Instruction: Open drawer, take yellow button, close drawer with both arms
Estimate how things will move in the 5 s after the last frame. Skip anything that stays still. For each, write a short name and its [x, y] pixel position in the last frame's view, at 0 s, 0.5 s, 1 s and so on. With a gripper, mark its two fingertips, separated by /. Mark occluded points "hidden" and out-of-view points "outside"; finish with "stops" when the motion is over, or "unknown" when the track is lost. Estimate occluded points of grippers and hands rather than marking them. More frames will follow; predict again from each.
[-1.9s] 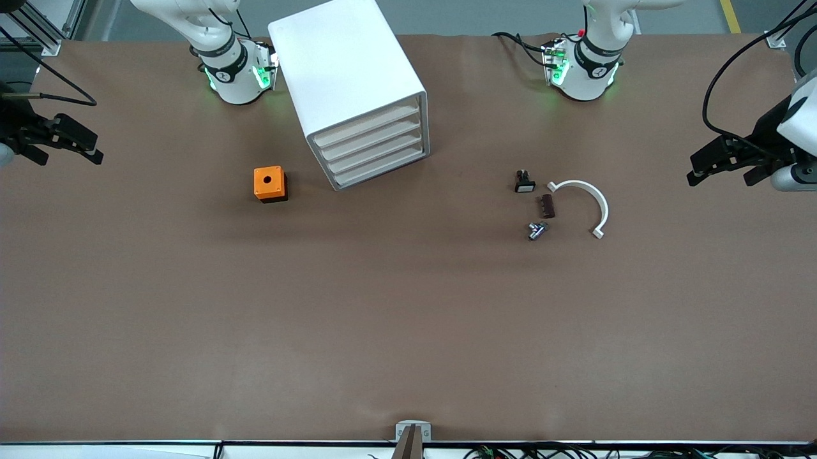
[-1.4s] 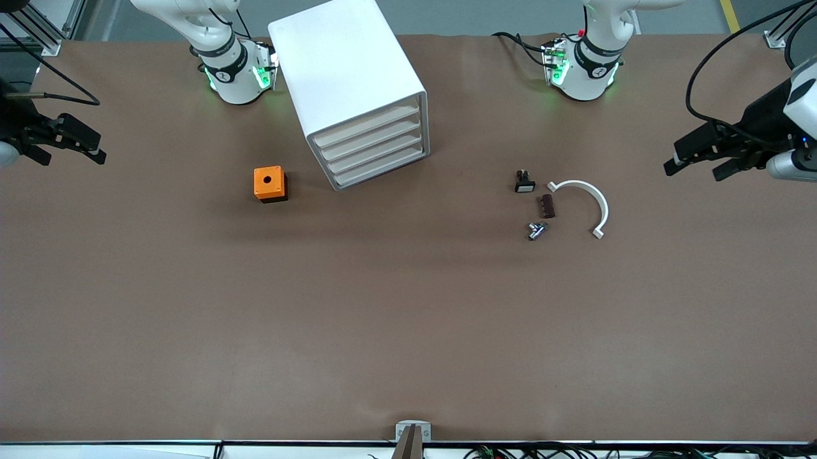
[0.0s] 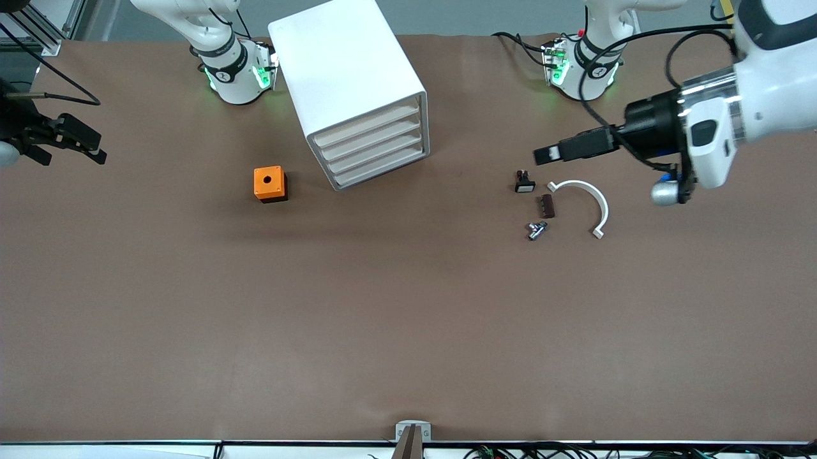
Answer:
robot's left gripper: [533, 159]/[555, 152] [460, 160]/[485, 140] [407, 176]/[431, 141] [399, 212]/[411, 168] [400, 201]/[406, 160] [415, 175]/[416, 142] [416, 153]/[416, 126] [413, 144]/[412, 128] [406, 134]/[405, 120] [401, 122]/[400, 109] [397, 111]/[396, 105]

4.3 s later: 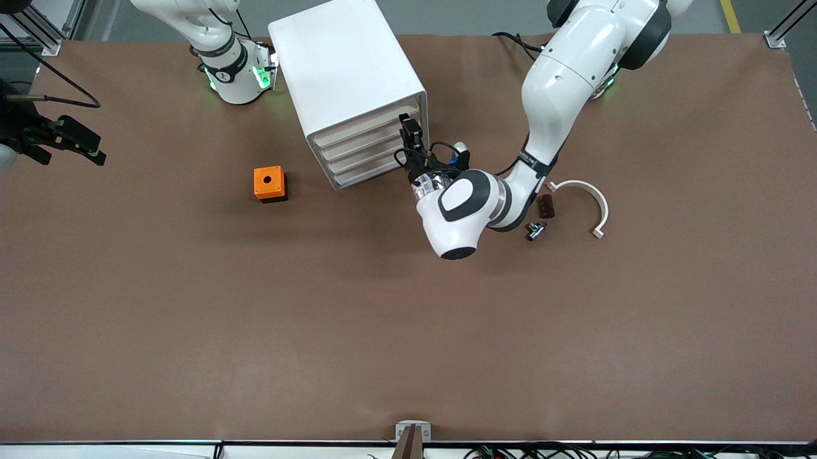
white drawer: [349, 78] [349, 78] [349, 78] [351, 83] [360, 108] [372, 131] [381, 149] [384, 156] stops
yellow push button with black body: hidden hidden hidden hidden [384, 118] [398, 139] [407, 157] [410, 164] stops
robot's left gripper: [402, 128]/[402, 114] [399, 115]/[398, 105] [395, 109]/[395, 106] [396, 110]/[395, 107] [404, 128]/[404, 126] [420, 155]/[420, 152] [431, 171]/[431, 169] [431, 179]/[432, 170] [431, 191]/[438, 167] [434, 210]/[454, 178] [455, 222]/[482, 190]
robot's right gripper: [50, 160]/[101, 161] [51, 161]/[101, 160] [50, 160]/[100, 160] [61, 167]/[109, 167] [89, 205]/[133, 206] [145, 197]/[185, 212] [267, 173]/[301, 197] [349, 154]/[378, 180] [388, 152]/[413, 178] [400, 146]/[421, 170] [416, 154]/[425, 163]

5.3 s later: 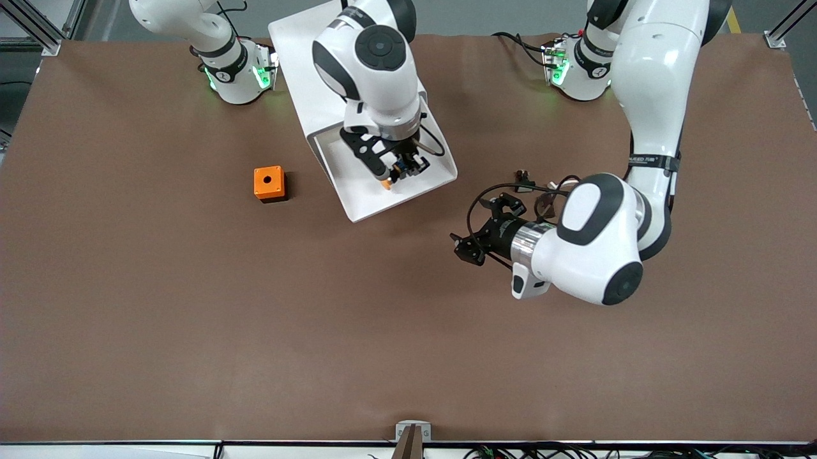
white drawer: [384, 156] [384, 156] [384, 156] [384, 156] [384, 156] [384, 156] [382, 151] [378, 146] [374, 139] [368, 126] [363, 112]
yellow push button with black body: [397, 175] [303, 225] [193, 271] [163, 286] [148, 295] [153, 297] [156, 297] stops
robot's left gripper: [453, 236]/[479, 204] [435, 251]/[463, 223] [430, 259]/[462, 235] [424, 245]/[455, 222] [414, 231]/[446, 211] [426, 218]/[457, 197] [421, 210]/[453, 189] [416, 205]/[447, 185] [404, 193]/[436, 174] [392, 178]/[425, 161] [383, 166]/[416, 150]
robot's right gripper: [403, 162]/[412, 171] [308, 204]/[321, 211] [194, 254]/[208, 258] [155, 274]/[168, 275] [146, 281]/[158, 282] [152, 284]/[164, 285] [157, 285]/[169, 286] [155, 285]/[171, 286] [142, 287]/[175, 289] [134, 263]/[172, 264] [122, 223]/[164, 225]

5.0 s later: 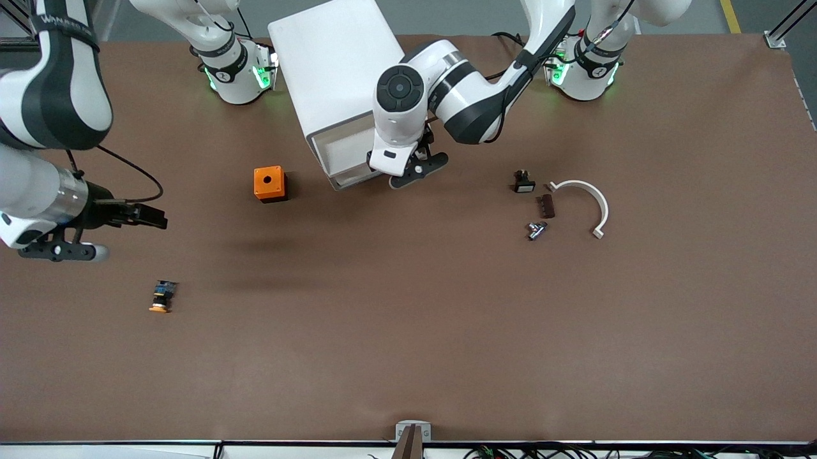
white drawer: [363, 112] [358, 101] [354, 93] [352, 87] [350, 82] stops
robot's left gripper: [383, 166]/[416, 150] [377, 155]/[409, 138] [372, 144]/[403, 127] [371, 142]/[402, 124] [369, 138]/[400, 120] [367, 140]/[398, 122] [388, 167]/[418, 143] [430, 201]/[456, 171] [459, 220]/[482, 188] [492, 227]/[522, 200] [572, 189]/[613, 179]
robot's right gripper: [121, 223]/[163, 224] [95, 205]/[141, 206] [83, 204]/[129, 206] [64, 201]/[112, 204] [33, 176]/[81, 182] [46, 170]/[96, 173] [46, 170]/[97, 173] [48, 170]/[99, 172] [53, 168]/[104, 169] [49, 174]/[101, 175] [44, 181]/[97, 181]

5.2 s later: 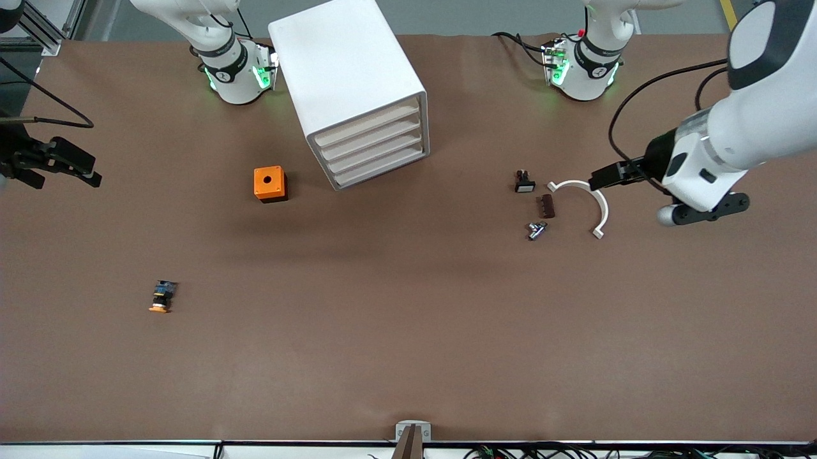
robot's left gripper: [593, 185]/[635, 177] [648, 168]/[692, 163] [668, 159]/[718, 156] [677, 150]/[728, 147] [688, 187]/[740, 184] [689, 186]/[742, 183] [687, 184]/[741, 182] [689, 184]/[742, 182] [690, 184]/[744, 182] stops
robot's right gripper: [44, 184]/[97, 182] [46, 180]/[99, 177] [49, 177]/[101, 175] [48, 173]/[100, 172] [47, 169]/[99, 167] stops

